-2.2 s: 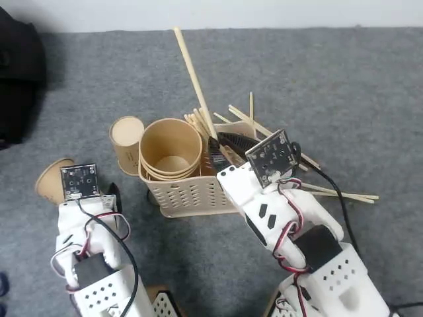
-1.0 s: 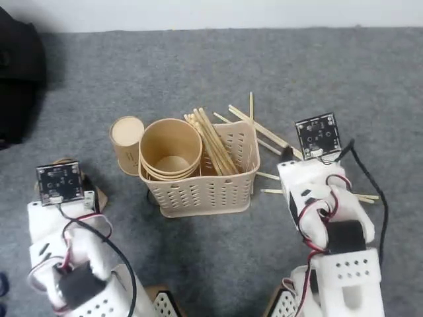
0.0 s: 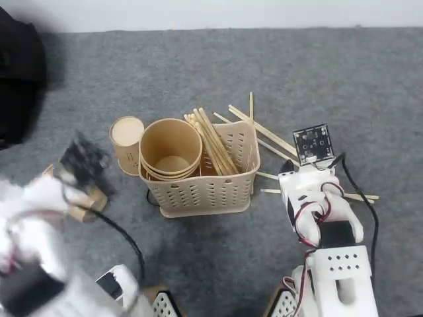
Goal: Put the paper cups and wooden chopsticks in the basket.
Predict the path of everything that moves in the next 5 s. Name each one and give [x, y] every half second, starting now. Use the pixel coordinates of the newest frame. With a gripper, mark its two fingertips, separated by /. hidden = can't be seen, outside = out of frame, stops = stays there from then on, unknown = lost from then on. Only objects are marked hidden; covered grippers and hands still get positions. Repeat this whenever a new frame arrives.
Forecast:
brown paper cup: [71, 190] [71, 190] [71, 190] [72, 190] [79, 193] [103, 211] [104, 209] [104, 209] [103, 209] [98, 202] [94, 194]
left gripper: [45, 174]/[77, 186] [28, 158]/[45, 178] [29, 160]/[48, 180] [30, 162]/[50, 182] [48, 173]/[58, 181] [82, 201]/[93, 207] [81, 203]/[94, 208] [81, 201]/[94, 206] [74, 188]/[86, 192] [74, 185]/[83, 187] [74, 182]/[82, 184]

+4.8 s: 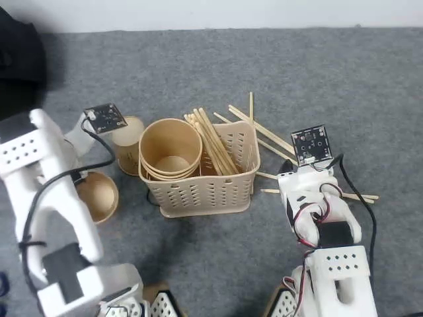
brown paper cup: [94, 197] [94, 189] [84, 167] [104, 153] [137, 145] [168, 171] [188, 174] [191, 148] [184, 136] stops
left gripper: [74, 184]/[82, 185] [74, 180]/[81, 182] [63, 144]/[71, 150] [78, 133]/[84, 142] [106, 139]/[109, 149] [149, 140]/[153, 146] [165, 145]/[170, 152] [164, 134]/[171, 139] [161, 107]/[166, 112] [166, 106]/[173, 112] [161, 111]/[168, 116]

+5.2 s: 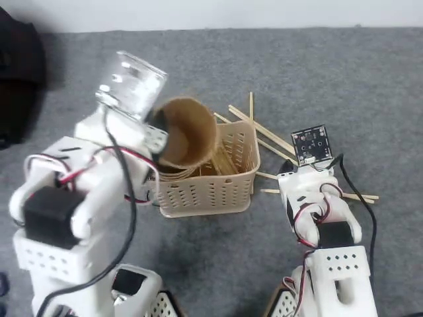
brown paper cup: [181, 134] [176, 136] [172, 138] [168, 140] [170, 144] stops
brown paper cup: hidden hidden hidden hidden [132, 146] [132, 146] [132, 142] [120, 139] [101, 136] [87, 139] [85, 140]
wooden chopstick: [220, 143] [218, 139] [216, 136] [215, 133] [218, 136] stops
left gripper: [155, 109]/[161, 114] [156, 114]/[165, 118] [157, 120]/[168, 123] [145, 119]/[162, 121] [79, 94]/[114, 94] [73, 103]/[107, 101] [95, 119]/[123, 112] [83, 123]/[110, 117] [54, 127]/[79, 128] [42, 114]/[70, 116] [87, 125]/[114, 130]
right gripper: [288, 160]/[315, 155] [287, 160]/[313, 154] [285, 160]/[311, 154] [283, 161]/[310, 154] [283, 162]/[309, 155] [283, 162]/[309, 155] [283, 162]/[309, 155] [283, 162]/[309, 155] [282, 161]/[309, 154] [280, 161]/[307, 154] [279, 162]/[304, 153]

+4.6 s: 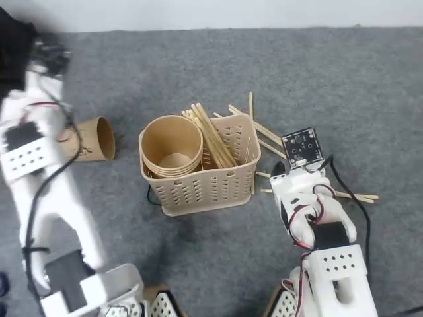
brown paper cup: [85, 140] [85, 140] [83, 141] [81, 143] [79, 144] [96, 135] [105, 149] [114, 177] [125, 186] [118, 180] [105, 158]
left gripper: [42, 109]/[71, 111] [98, 129]/[124, 135] [89, 132]/[116, 135] [88, 138]/[112, 142] [90, 140]/[104, 143] [99, 134]/[107, 137] [102, 147]/[110, 150] [110, 173]/[118, 176] [117, 181]/[125, 184] [108, 176]/[116, 178] [93, 153]/[102, 156]

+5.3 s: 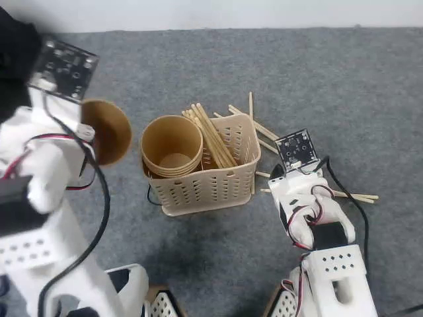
brown paper cup: [94, 134] [136, 119] [159, 115] [172, 120] [175, 131] [171, 140] [170, 139] [170, 140] stops
left gripper: [78, 127]/[87, 131] [104, 98]/[112, 101] [122, 91]/[130, 92] [138, 97]/[146, 98] [149, 106]/[157, 108] [147, 116]/[158, 119] [132, 124]/[148, 128] [107, 144]/[130, 144] [81, 163]/[111, 161] [69, 176]/[103, 173] [76, 179]/[109, 176]
right gripper: [278, 164]/[303, 155] [274, 164]/[299, 155] [273, 164]/[298, 155] [273, 164]/[298, 155] [273, 164]/[298, 155] [277, 163]/[302, 154] [287, 157]/[313, 149] [299, 145]/[323, 133] [311, 133]/[333, 117] [311, 132]/[331, 114] [292, 147]/[309, 131]

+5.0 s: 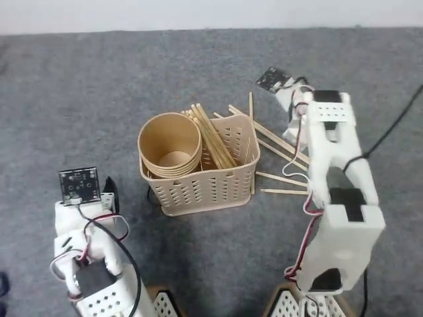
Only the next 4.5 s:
wooden chopstick: [275, 136] [275, 137] [274, 137] [280, 135] [296, 115] [282, 94] [249, 77] [233, 84] [228, 107] [223, 130]
right gripper: [292, 147]/[309, 131] [287, 146]/[299, 134] [281, 145]/[290, 137] [288, 143]/[292, 138] [301, 125]/[306, 120] [284, 102]/[290, 98] [247, 81]/[255, 77] [241, 78]/[253, 73] [255, 87]/[273, 80] [268, 96]/[294, 87]

